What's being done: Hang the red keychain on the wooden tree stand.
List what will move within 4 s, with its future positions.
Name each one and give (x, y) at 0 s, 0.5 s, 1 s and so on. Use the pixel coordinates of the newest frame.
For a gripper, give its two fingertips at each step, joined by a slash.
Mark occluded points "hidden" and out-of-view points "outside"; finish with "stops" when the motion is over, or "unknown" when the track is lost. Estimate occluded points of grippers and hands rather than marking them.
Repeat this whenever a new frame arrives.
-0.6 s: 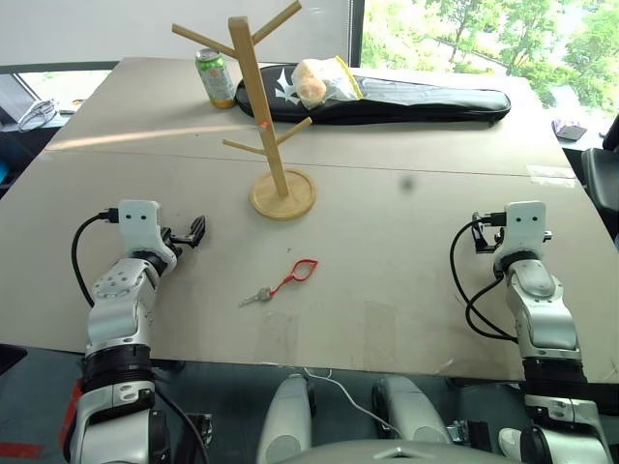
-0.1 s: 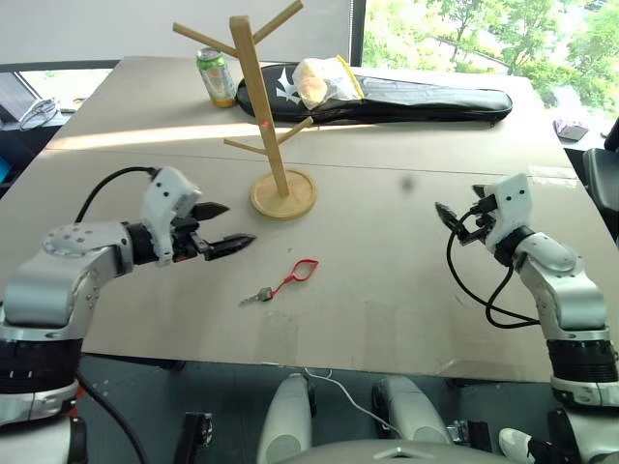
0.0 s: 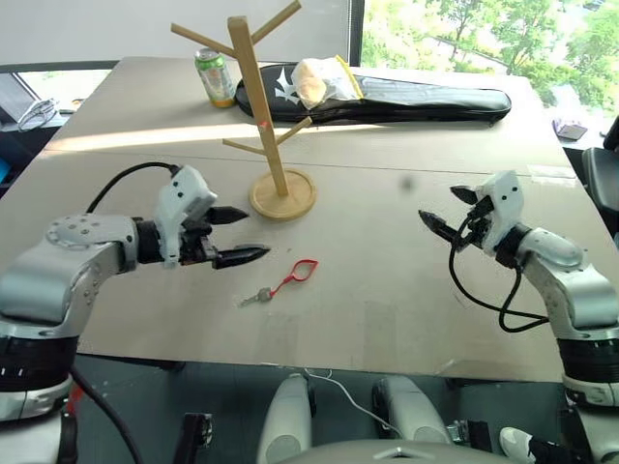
red keychain with key: (281, 281) (281, 281) (282, 281) (292, 270) (305, 211) (271, 144) (271, 146) (272, 148) (273, 152)
left gripper: (249, 215)/(270, 249) (271, 236)/(286, 272) (290, 257)/(299, 288) (297, 264)/(297, 270) (295, 213)/(296, 221) (262, 146)/(270, 150) (256, 142)/(275, 153) (249, 138)/(280, 156) (236, 131)/(291, 163)
right gripper: (419, 211)/(450, 188) (401, 252)/(423, 220) (386, 282)/(402, 243) (382, 271)/(400, 232) (367, 249)/(387, 206) (362, 201)/(385, 155) (359, 191)/(384, 146) (356, 180)/(382, 137) (355, 173)/(382, 132)

